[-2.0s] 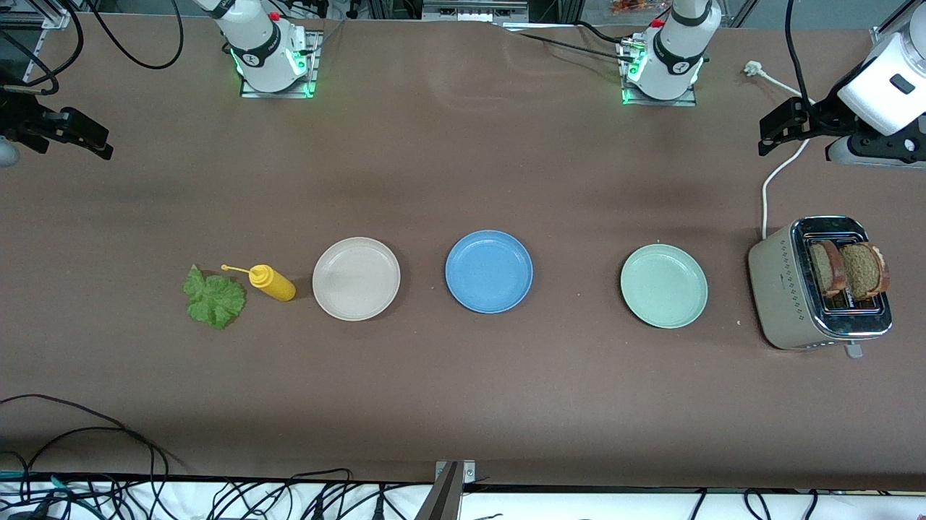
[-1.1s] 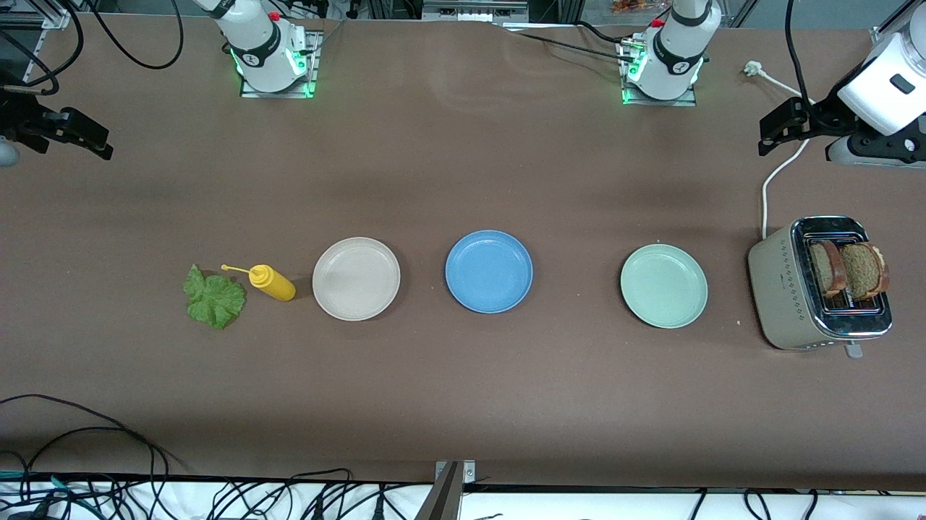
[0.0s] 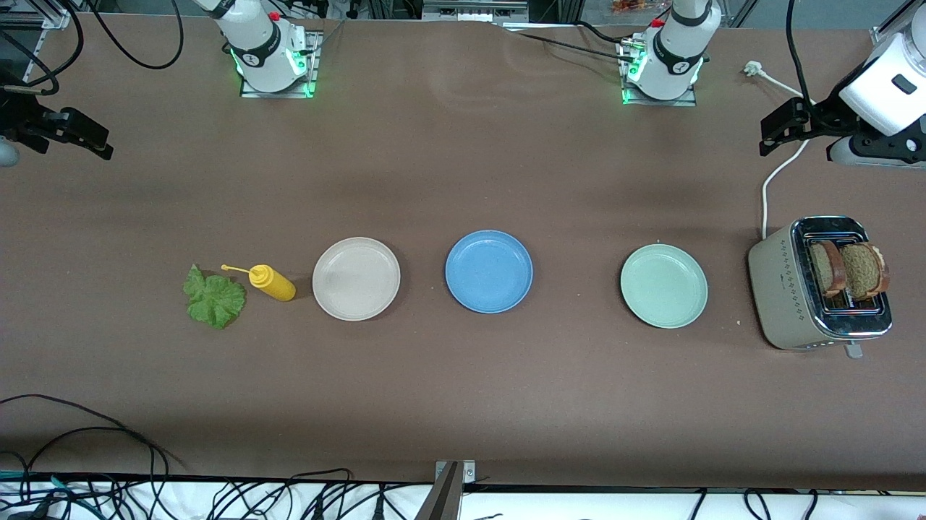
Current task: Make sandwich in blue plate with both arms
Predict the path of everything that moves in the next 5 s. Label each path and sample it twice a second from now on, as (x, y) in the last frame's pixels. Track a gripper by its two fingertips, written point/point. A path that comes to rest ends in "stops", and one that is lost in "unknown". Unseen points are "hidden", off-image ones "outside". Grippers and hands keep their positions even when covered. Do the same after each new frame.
robot's left gripper: (764, 149)/(826, 154) (764, 150)/(826, 154) (770, 157)/(831, 160) (777, 157)/(838, 160) (793, 158)/(854, 159) (793, 158)/(854, 159) (793, 158)/(854, 159) (793, 158)/(854, 159) (820, 161)/(881, 158) (858, 164)/(917, 155) (855, 204)/(909, 195)

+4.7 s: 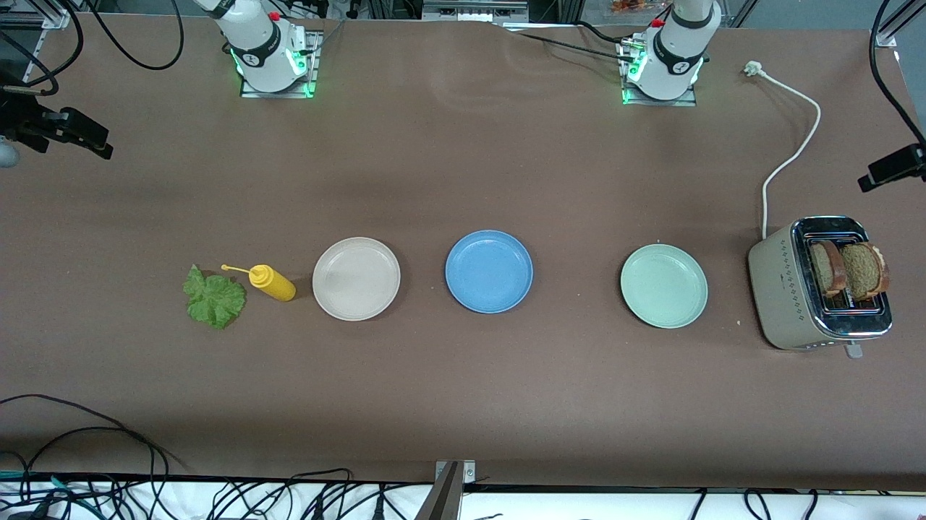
brown bread slice: (828, 269) (828, 269) (828, 269) (828, 269) (829, 268) (845, 257) (841, 240) (795, 227) (704, 229) (613, 243) (522, 257)
robot's left gripper: (862, 185)/(919, 176) (848, 219)/(901, 210) (828, 257)/(881, 252) (821, 270)/(859, 270) (829, 270)/(836, 270) (847, 261)/(854, 261) (892, 220)/(898, 220) (819, 221)/(824, 222) (714, 213)/(718, 214) (622, 244)/(625, 245) (535, 264)/(538, 264)

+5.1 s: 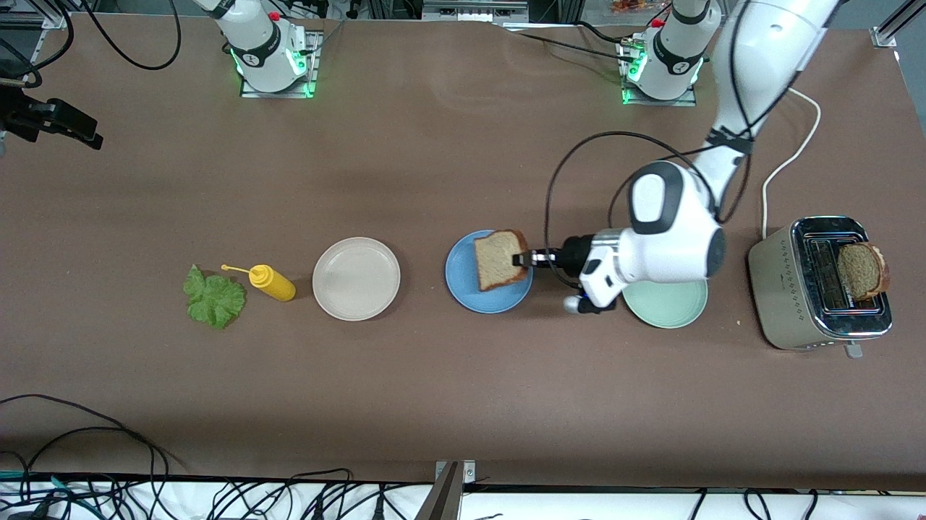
green lettuce leaf: (214, 298) (214, 298) (214, 298) (214, 298) (214, 298) (214, 298) (214, 298) (214, 298) (214, 297) (213, 294) (207, 281)
robot's left gripper: (515, 259)/(518, 259) (501, 259)/(503, 259) (495, 260)/(498, 261) (511, 271)/(528, 278) (564, 282)/(589, 294) (625, 273)/(662, 286) (694, 246)/(739, 261) (739, 205)/(793, 220) (767, 153)/(831, 166) stops
robot's right gripper: (37, 136)/(97, 144) (35, 134)/(95, 140) (48, 142)/(106, 145) (89, 181)/(141, 181) (115, 231)/(164, 229) (124, 263)/(170, 256) (160, 292)/(200, 286) (174, 302)/(213, 297) (183, 316)/(220, 310) (199, 317)/(207, 315) (199, 301)/(203, 300)

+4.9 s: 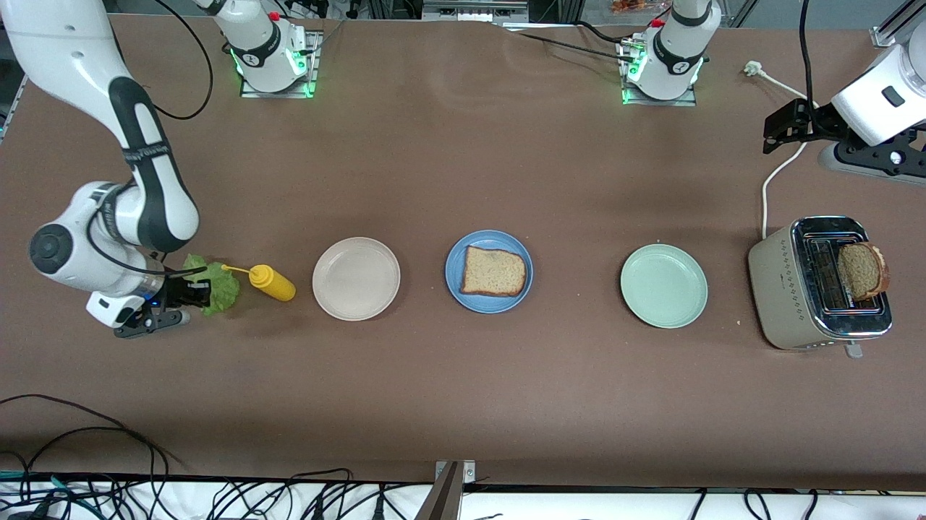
green lettuce leaf: (210, 285) (184, 254) (199, 236) (301, 232) (381, 236) (452, 242) (494, 249) (490, 259) stops
robot's right gripper: (201, 304)/(204, 303) (177, 274)/(179, 273) (187, 259)/(190, 258) (293, 257)/(296, 257) (373, 263)/(376, 263) (457, 260)/(459, 261) (482, 262)/(484, 263) (473, 261)/(488, 269) (455, 258)/(490, 278) (382, 277)/(427, 281) (281, 277)/(326, 258)

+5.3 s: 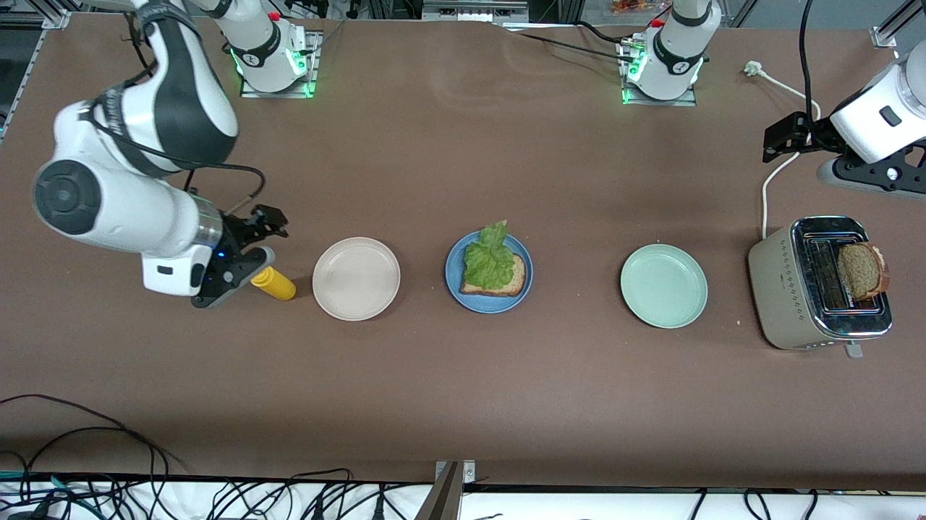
yellow mustard bottle: (269, 282) (269, 282) (269, 282) (269, 282) (269, 282) (269, 282) (269, 282) (271, 289) (280, 299) (319, 292) (396, 270)
robot's right gripper: (241, 263)/(281, 234) (203, 267)/(221, 223) (196, 285)/(199, 240) (211, 295)/(210, 255) (236, 299)/(236, 262) (272, 305)/(272, 268) (287, 308)/(288, 276) (291, 304)/(291, 291) (284, 303)/(284, 289) (311, 287)/(313, 277) (360, 264)/(365, 254)

